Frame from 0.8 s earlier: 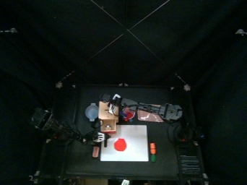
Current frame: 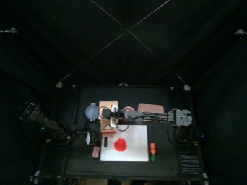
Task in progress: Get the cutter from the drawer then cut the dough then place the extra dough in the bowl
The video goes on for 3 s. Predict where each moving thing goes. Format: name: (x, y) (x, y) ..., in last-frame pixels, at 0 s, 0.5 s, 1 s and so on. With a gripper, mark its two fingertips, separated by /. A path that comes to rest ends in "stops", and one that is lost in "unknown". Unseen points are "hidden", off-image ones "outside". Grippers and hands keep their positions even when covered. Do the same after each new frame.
right gripper: (108, 122)/(108, 118) (108, 125)/(108, 121) (108, 129)/(108, 124) (109, 128)/(109, 124) (109, 127)/(109, 125) (108, 126)/(108, 124) (111, 126)/(111, 124)

